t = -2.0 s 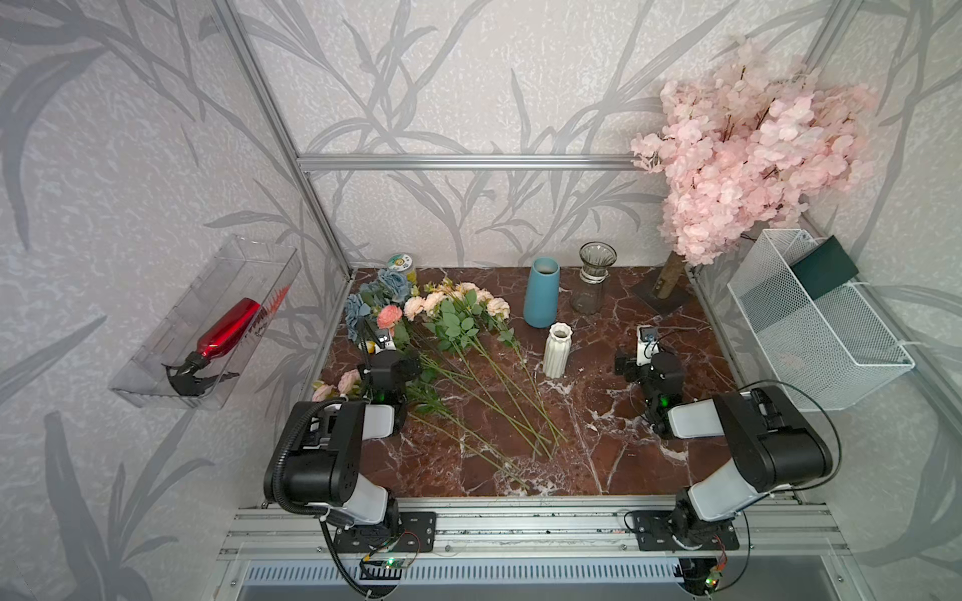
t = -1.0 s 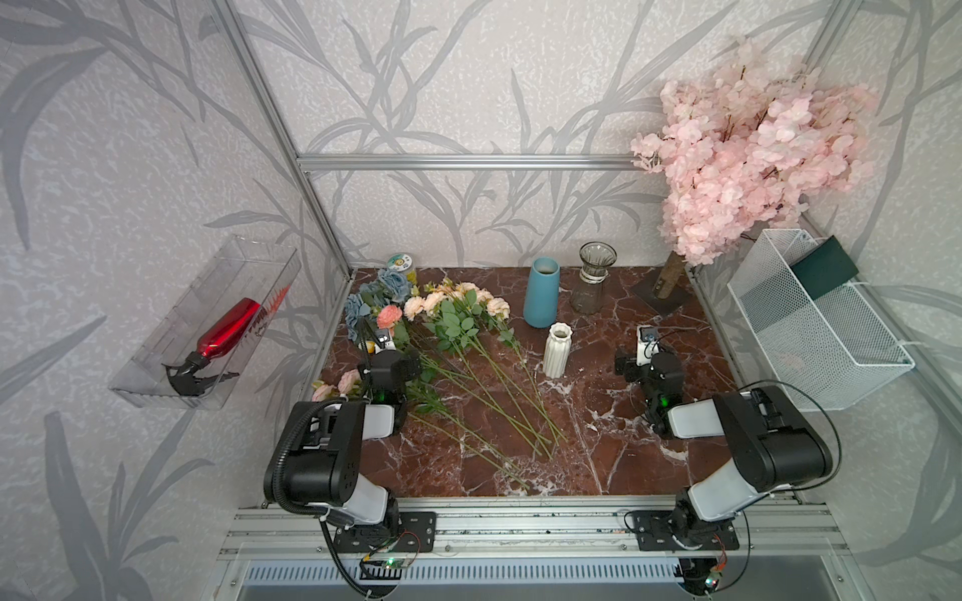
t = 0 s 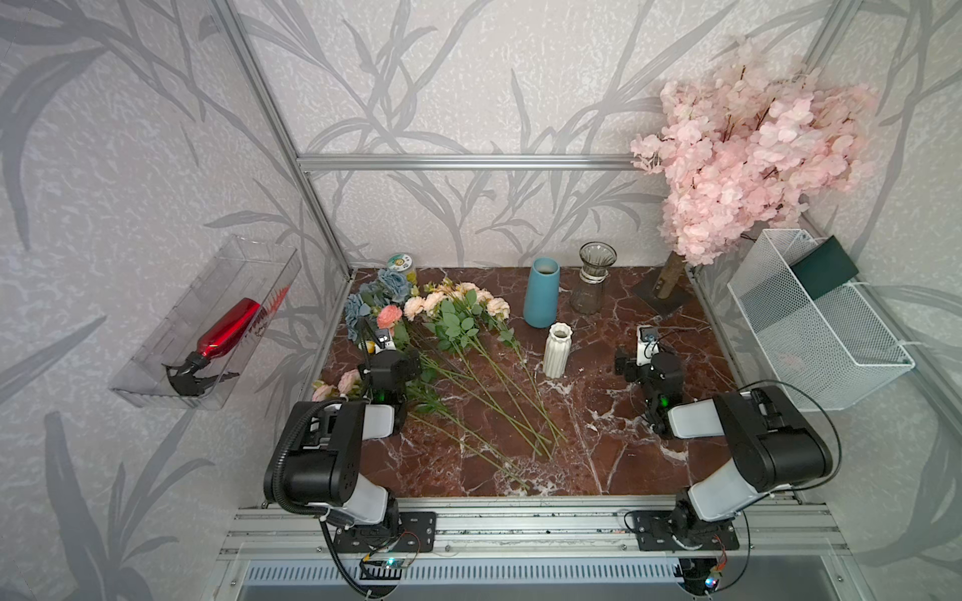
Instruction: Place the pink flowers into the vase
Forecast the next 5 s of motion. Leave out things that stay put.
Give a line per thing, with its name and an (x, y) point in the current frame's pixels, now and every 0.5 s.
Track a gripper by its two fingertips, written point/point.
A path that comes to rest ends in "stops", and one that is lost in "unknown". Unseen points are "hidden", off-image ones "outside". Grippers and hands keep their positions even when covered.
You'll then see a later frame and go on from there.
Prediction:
left gripper: (382, 329)/(403, 326) (380, 329)/(403, 329) (374, 324)/(401, 330) (381, 320)/(408, 327) (388, 316)/(415, 325) (400, 331)/(428, 338) (394, 341)/(424, 344) (396, 346)/(426, 346) (393, 351)/(423, 351) stops
right gripper: (637, 334)/(661, 334) (639, 338)/(664, 338) (637, 335)/(663, 331) (627, 344)/(649, 335) (616, 353)/(634, 340) (583, 377)/(579, 349) (559, 338)/(555, 311) (504, 339)/(508, 317) (472, 349)/(494, 335) (469, 356)/(490, 343) (467, 357)/(485, 345)

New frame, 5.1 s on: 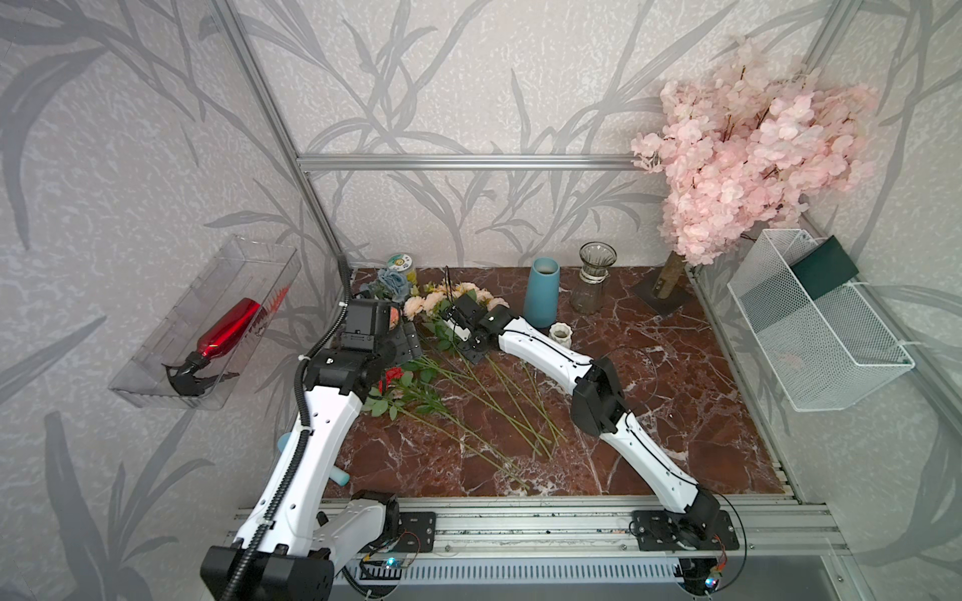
pale pink flower stem with two blooms: (469, 347) (469, 347) (469, 346) (471, 343) (471, 335) (470, 311) (473, 282) (484, 263) (493, 241) (501, 215) (509, 187)
left gripper: (389, 356)/(419, 355) (388, 357)/(419, 355) (388, 358)/(418, 355) (387, 358)/(417, 355) (386, 358)/(416, 355) (386, 358)/(416, 355) (386, 358)/(416, 355) (387, 358)/(417, 355) (401, 352)/(428, 355) (422, 342)/(444, 355) (439, 334)/(456, 355)
right gripper: (466, 358)/(484, 346) (469, 355)/(480, 347) (470, 352)/(476, 347) (470, 345)/(476, 340) (469, 336)/(475, 331) (472, 317)/(478, 312) (477, 292)/(483, 289) (484, 274)/(490, 271) (491, 255)/(498, 252) (499, 234)/(505, 232) (508, 211)/(514, 209)

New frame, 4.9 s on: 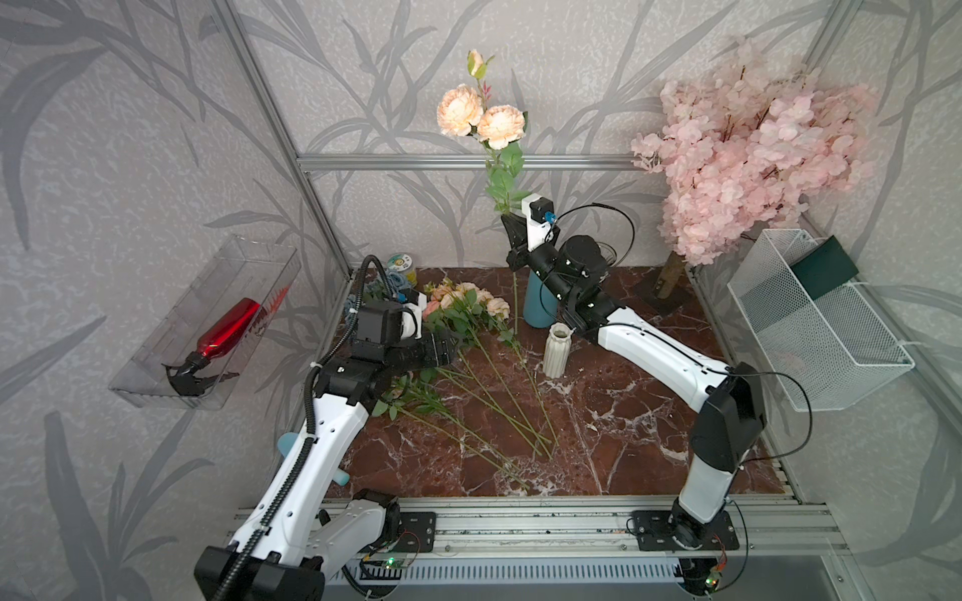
pale pink flower stem with two blooms: (507, 194) (521, 159) (531, 138) (541, 117) (548, 115) (549, 125) (559, 122) (569, 141) (572, 157) (573, 172) (574, 186)
right gripper: (505, 218)/(511, 216) (520, 182)/(526, 181) (528, 162)/(534, 161) (538, 142)/(544, 141) (546, 141)/(552, 139) (550, 142)/(556, 141) (563, 137)/(569, 135) (573, 156)/(579, 154) (574, 171)/(580, 170) (574, 184)/(580, 182) (574, 197)/(580, 195)

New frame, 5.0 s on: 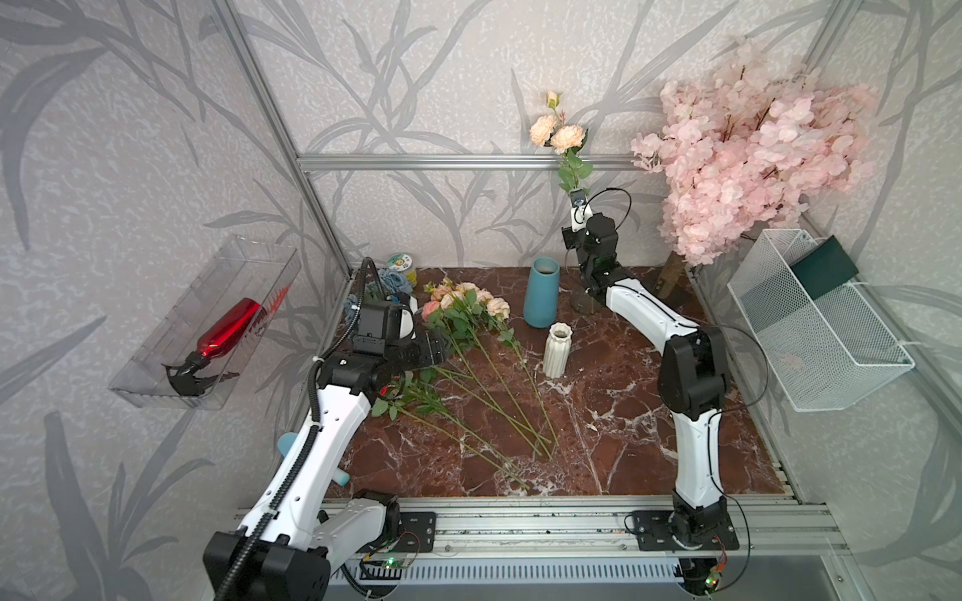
left gripper: (430, 335)/(445, 356) (430, 335)/(445, 356) (430, 335)/(445, 356) (430, 331)/(445, 352) (436, 332)/(453, 348) (469, 356)/(493, 346) (481, 344)/(508, 334) (476, 346)/(504, 335) (478, 348)/(498, 340) (479, 351)/(492, 345) (481, 353)/(487, 350)
right gripper: (574, 197)/(580, 195) (572, 209)/(578, 208) (566, 218)/(592, 213) (585, 228)/(615, 225) (606, 247)/(637, 246) (618, 297)/(648, 296) (637, 308)/(670, 308) (633, 311)/(666, 311) stops

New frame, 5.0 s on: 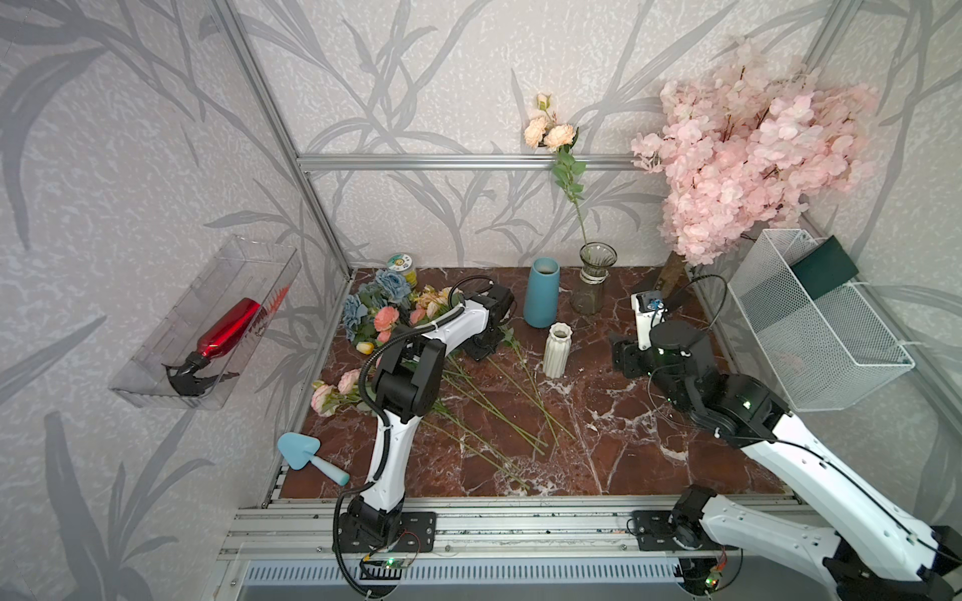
pale pink flower stem with two blooms: (484, 349) (484, 334) (484, 320) (484, 300) (490, 284) (490, 279) (491, 209) (504, 175) (515, 157) (511, 151) (508, 140)
left gripper: (481, 353)/(487, 350) (482, 331)/(488, 328) (483, 308)/(489, 307) (481, 288)/(487, 287) (486, 275)/(491, 273) (486, 272)/(491, 270) (489, 209)/(495, 208) (502, 177)/(508, 176) (513, 166)/(519, 165) (515, 169)/(521, 167) (522, 166)/(528, 163)
right gripper: (630, 316)/(663, 316) (632, 317)/(665, 317) (634, 319)/(667, 319) (643, 323)/(676, 323) (651, 334)/(684, 334) (654, 337)/(687, 337) (651, 340)/(684, 340) (651, 344)/(682, 343) (645, 342)/(676, 341) stops

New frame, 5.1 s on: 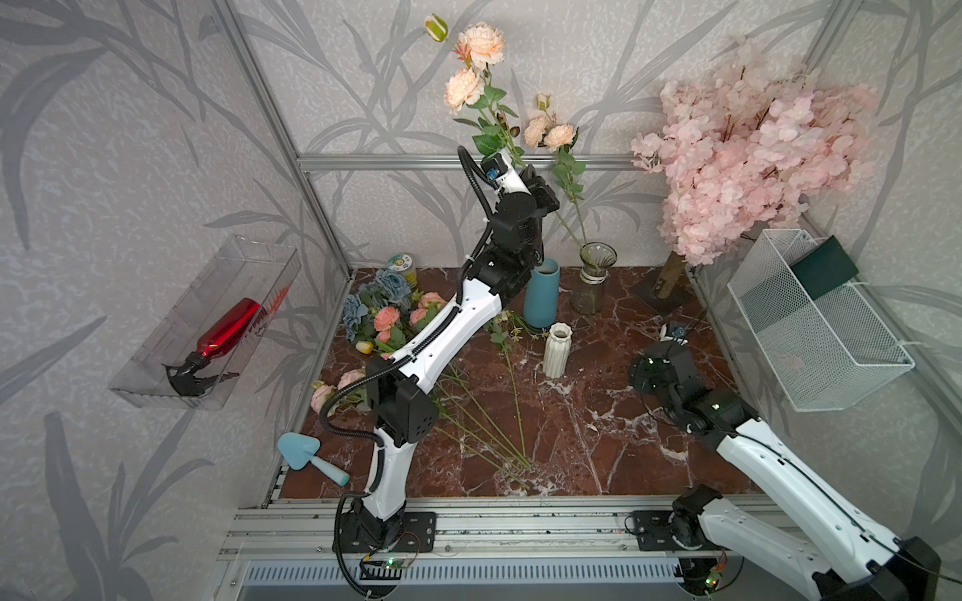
pale pink flower stem with two blooms: (508, 138) (525, 137) (541, 135) (541, 126) (547, 111) (562, 129) (570, 153) (573, 174) (573, 192) (574, 206) (578, 213)
left gripper: (523, 165)/(529, 162) (535, 165)/(541, 163) (547, 165)/(553, 164) (549, 159)/(555, 158) (555, 147)/(561, 146) (564, 164)/(570, 162) (570, 180)/(576, 179) (572, 198)/(578, 197) (571, 210)/(582, 208) (560, 217)/(593, 211) (569, 217)/(606, 214)

